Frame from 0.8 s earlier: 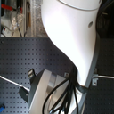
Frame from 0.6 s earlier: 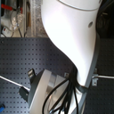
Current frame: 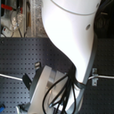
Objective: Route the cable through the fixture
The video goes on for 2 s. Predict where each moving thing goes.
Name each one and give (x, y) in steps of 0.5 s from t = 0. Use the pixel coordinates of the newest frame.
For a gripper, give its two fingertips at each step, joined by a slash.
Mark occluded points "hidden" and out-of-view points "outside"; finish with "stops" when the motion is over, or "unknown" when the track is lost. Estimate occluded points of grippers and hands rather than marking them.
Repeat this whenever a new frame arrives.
white cable: (57, 84) (57, 80) (57, 78) stops
robot gripper: (50, 83)/(49, 86) (44, 76)/(42, 80) (39, 71)/(37, 74) stops

